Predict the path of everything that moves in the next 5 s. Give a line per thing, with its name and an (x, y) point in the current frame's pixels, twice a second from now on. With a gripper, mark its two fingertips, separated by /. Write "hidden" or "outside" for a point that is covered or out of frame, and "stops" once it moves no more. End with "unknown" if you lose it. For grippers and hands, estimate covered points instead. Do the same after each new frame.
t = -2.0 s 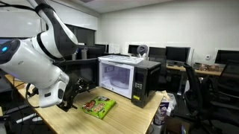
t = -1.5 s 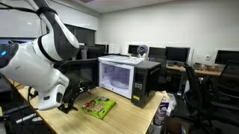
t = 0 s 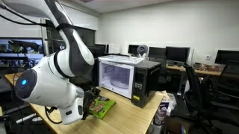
green snack bag: (99, 106) (100, 105) (102, 104) (103, 103) (105, 101) (106, 100) (106, 100) (103, 98) (105, 96) (113, 88) (122, 71)
gripper: (92, 113)/(100, 98) (90, 116)/(99, 101) (92, 115)/(100, 100) (98, 110)/(102, 99) (100, 107)/(101, 103) (101, 105)/(101, 104) (100, 105)/(100, 104) (97, 100)/(97, 100) (98, 92)/(98, 91) (109, 79)/(109, 79) (121, 61)/(120, 60)

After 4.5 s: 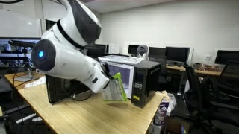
green snack bag: (114, 88) (122, 71) (114, 69) (108, 69) (106, 72) (110, 76) (115, 78) (119, 79) (119, 77) stops
gripper: (111, 78)/(111, 78) (120, 60)/(120, 60) (112, 57)/(112, 57) (105, 58)/(105, 57) (105, 65)/(105, 65) (111, 66)/(111, 66) (123, 70)/(123, 70) (124, 73)/(124, 73) (122, 70)/(122, 69) (121, 66)/(121, 66) (120, 66)/(120, 65)

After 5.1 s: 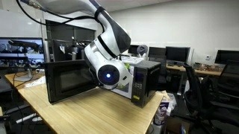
green snack bag: (118, 76) (118, 77) (118, 77) (118, 78) (118, 79) (115, 81) (113, 84) hidden hidden hidden (117, 83)
gripper: (120, 65)/(120, 65) (119, 66)/(119, 66) (115, 70)/(115, 69) (118, 68)/(118, 68) (118, 68)/(118, 68) (116, 72)/(116, 71) (115, 73)/(115, 73) (110, 89)/(110, 89) (108, 96)/(108, 96) (113, 90)/(113, 90) (121, 78)/(121, 78)

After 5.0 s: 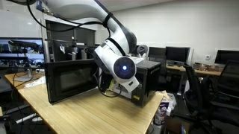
green snack bag: (117, 83) (114, 80) hidden (113, 82) (117, 80) (118, 80) stops
gripper: (121, 78)/(121, 78) (118, 79)/(118, 79) (114, 86)/(114, 86) (118, 86)/(119, 86) (121, 82)/(121, 82) (120, 83)/(120, 82) (118, 85)/(121, 79) (115, 89)/(120, 79) (108, 99)/(115, 88) (108, 94)/(110, 81) (107, 62)/(103, 53)

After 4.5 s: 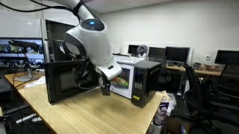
gripper: (108, 94)/(111, 81) (107, 64)/(103, 55) (100, 49)/(93, 43) (94, 49)/(84, 45) (86, 50)/(75, 47) (76, 55)/(63, 53) (67, 58)/(53, 57) (66, 61)/(52, 60) (66, 62)/(52, 61) (62, 55)/(46, 54) (55, 61)/(38, 60)

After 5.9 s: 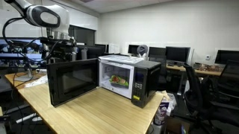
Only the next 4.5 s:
black microwave door: (74, 80) (78, 83) (85, 85) (96, 85) (102, 85) (107, 84) (109, 83) (111, 83) (113, 81) (113, 80)
gripper: (64, 69)/(48, 67) (73, 69)/(58, 67) (79, 72)/(65, 70) (87, 72)/(75, 68) (91, 74)/(80, 69) (104, 74)/(94, 68) (108, 76)/(99, 69) (114, 76)/(106, 69) (118, 73)/(110, 66) (118, 74)/(111, 68)

